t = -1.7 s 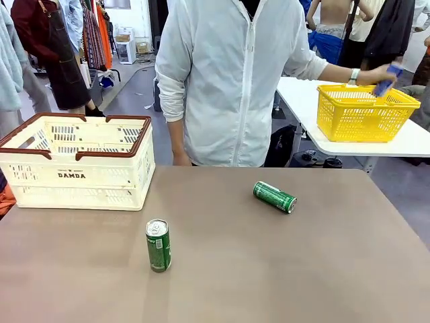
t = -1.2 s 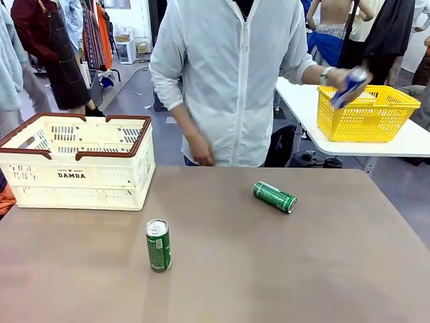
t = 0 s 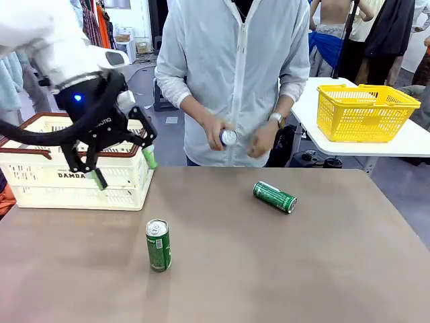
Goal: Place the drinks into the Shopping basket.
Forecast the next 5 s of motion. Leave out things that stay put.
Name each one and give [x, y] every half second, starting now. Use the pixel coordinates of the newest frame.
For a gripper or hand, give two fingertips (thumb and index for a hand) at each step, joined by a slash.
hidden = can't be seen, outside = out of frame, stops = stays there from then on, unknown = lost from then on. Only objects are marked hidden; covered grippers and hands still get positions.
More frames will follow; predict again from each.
blue Pocari Sweat can: [226, 137] [237, 211] [246, 271] stops
hand on the left: [233, 129]/[222, 149] [248, 209]/[229, 229] [262, 271]/[234, 292] [266, 258]/[230, 279] [242, 212]/[211, 232] [171, 161]/[167, 171] outside outside outside outside [211, 177]/[207, 187]
hand on the right: [253, 140]/[249, 154] [261, 155]/[261, 166] [267, 167]/[270, 177] [267, 168]/[270, 178] [261, 170]/[264, 180] [247, 173]/[250, 184] [245, 171]/[248, 181] [243, 170]/[247, 180] [242, 170]/[245, 180] [248, 171]/[251, 182] [283, 173]/[286, 183]
robot's left gripper: [152, 167]/[107, 188] [117, 163]/[70, 177] [14, 151]/outside outside [93, 160]/[50, 187] [161, 203]/[116, 217] [168, 229]/[127, 234] [174, 230]/[137, 234] [177, 238]/[140, 241] [170, 244]/[143, 246] [168, 245]/[146, 246]

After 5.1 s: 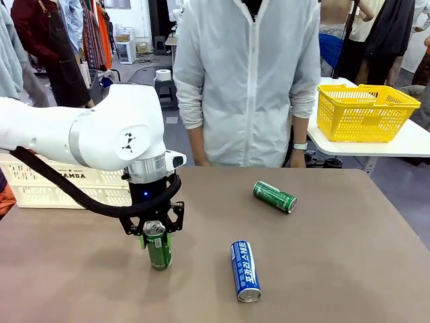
green drink can: [158, 245] [110, 175] [70, 122] [73, 125] [80, 119] [87, 139] [91, 156] hidden hidden hidden hidden
hand on the left: [211, 177]/[207, 187] [217, 177]/[213, 187] [204, 178]/[199, 188] stops
hand on the right: [290, 173]/[293, 184] [284, 178]/[286, 188] [274, 178]/[277, 188] stops
robot's left gripper: [168, 244]/[145, 245] [123, 178]/[98, 178] [76, 119]/[51, 120] [78, 123]/[54, 123] [87, 116]/[66, 118] [94, 137]/[76, 139] [98, 156]/[81, 157] [102, 150]/[74, 152] [100, 128]/[69, 133] [62, 85]/[34, 113] outside

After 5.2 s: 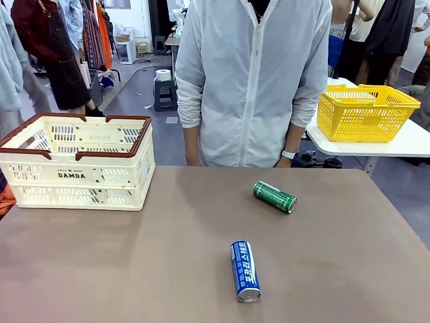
hand on the left: [202, 180]/[198, 190] [202, 180]/[198, 190] [201, 180]/[197, 190] [196, 172]/[191, 183] [206, 176]/[202, 186] [205, 177]/[201, 187] stops
hand on the right: [273, 178]/[276, 188] [274, 178]/[277, 188] [275, 178]/[277, 188] [277, 174]/[280, 185] [282, 173]/[284, 184] [279, 175]/[282, 185] [276, 176]/[279, 186] outside outside outside outside
robot's right gripper: outside outside outside outside [394, 190]/[358, 177] [396, 201]/[357, 201] [353, 190]/[318, 190] [303, 181]/[275, 181] [298, 180]/[270, 180] [286, 178]/[262, 181] [277, 180]/[265, 193]

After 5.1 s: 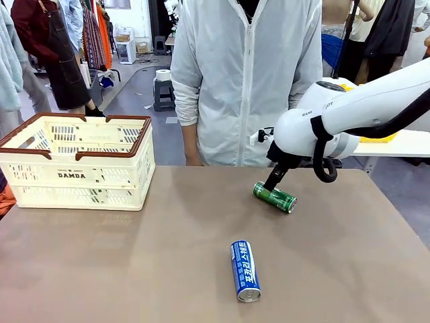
green drink can: [275, 197] [275, 197] [274, 197] [273, 197] [273, 195] [285, 184] [296, 181] [279, 186] [225, 193] [172, 224] [161, 246]
robot's right gripper: [279, 179]/[268, 193] [284, 183]/[272, 196] [283, 194]/[271, 205] [280, 195]/[272, 202] [280, 194]/[272, 202] [292, 177]/[280, 180] [309, 187]/[295, 188] [300, 187]/[286, 187] [231, 191]/[212, 186] [176, 229]/[155, 226] [171, 244]/[151, 243]

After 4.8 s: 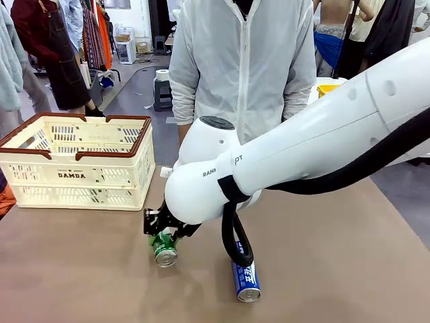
green drink can: [163, 244] [159, 249] [157, 252] stops
hand on the left: outside outside outside outside outside [198, 178]/[193, 188] [198, 178]/[194, 188] [199, 178]/[195, 188] [203, 177]/[199, 187] [211, 176]/[207, 186] [218, 176]/[214, 186]
hand on the right: outside outside outside outside [270, 175]/[273, 185] [270, 176]/[273, 186] [271, 177]/[274, 187] [272, 177]/[275, 187] [275, 178]/[278, 188] [280, 178]/[282, 188] [287, 179]/[289, 189]
robot's left gripper: outside outside outside outside outside outside outside outside [146, 189]/[96, 208] [156, 225]/[111, 217] [168, 201]/[125, 203]
robot's right gripper: [174, 242]/[154, 241] [173, 247]/[150, 247] [179, 243]/[145, 243] [180, 241]/[146, 241] [222, 205]/[191, 194] [358, 182]/[347, 145] [388, 175]/[391, 136] stops

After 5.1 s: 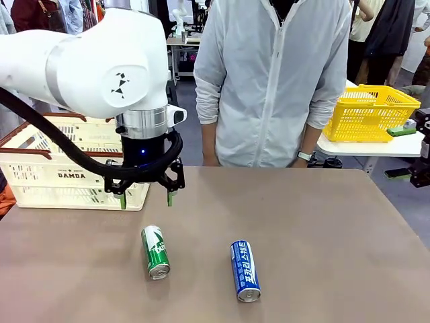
green drink can: [156, 252] [156, 252] [156, 252] [156, 252] [156, 252] [156, 252] [157, 251] [156, 244] [136, 222] [112, 218] [95, 194]
hand on the left: [220, 176]/[216, 186] [220, 172]/[215, 183] [212, 174]/[207, 184] [200, 176]/[196, 186] [193, 176]/[189, 186] [192, 176]/[188, 186] [192, 175]/[188, 185] [196, 175]/[192, 185] stops
hand on the right: [288, 179]/[291, 189] [291, 182]/[294, 192] [286, 180]/[289, 190] [271, 178]/[274, 188] [268, 176]/[271, 186] [271, 176]/[274, 186] [274, 176]/[276, 187] stops
robot's left gripper: [168, 203]/[126, 205] [168, 203]/[126, 205] [169, 219]/[131, 222] [171, 240]/[135, 243] [166, 243]/[132, 255] [173, 247]/[140, 259] [170, 247]/[147, 255] [169, 243]/[149, 249] [144, 217]/[119, 219] [124, 215]/[96, 215] [120, 209]/[93, 208]

